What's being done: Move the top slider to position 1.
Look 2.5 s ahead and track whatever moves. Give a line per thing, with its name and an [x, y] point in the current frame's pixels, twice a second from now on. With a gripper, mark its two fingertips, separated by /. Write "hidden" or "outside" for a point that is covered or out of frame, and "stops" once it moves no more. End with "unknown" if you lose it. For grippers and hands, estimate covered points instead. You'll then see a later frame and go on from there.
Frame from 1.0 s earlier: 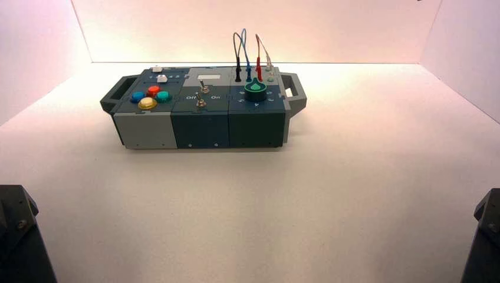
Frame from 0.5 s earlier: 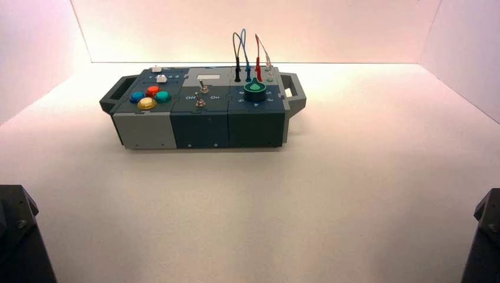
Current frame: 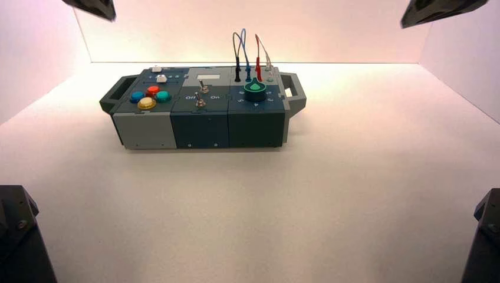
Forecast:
left gripper: [111, 21]/[115, 19] [146, 34]/[150, 31] [163, 61]/[166, 60] [166, 66]/[170, 64] [155, 57]/[158, 56] [144, 49]/[147, 47]
right gripper: [402, 24]/[403, 28] [395, 20]/[397, 23] [398, 11]/[400, 15] stops

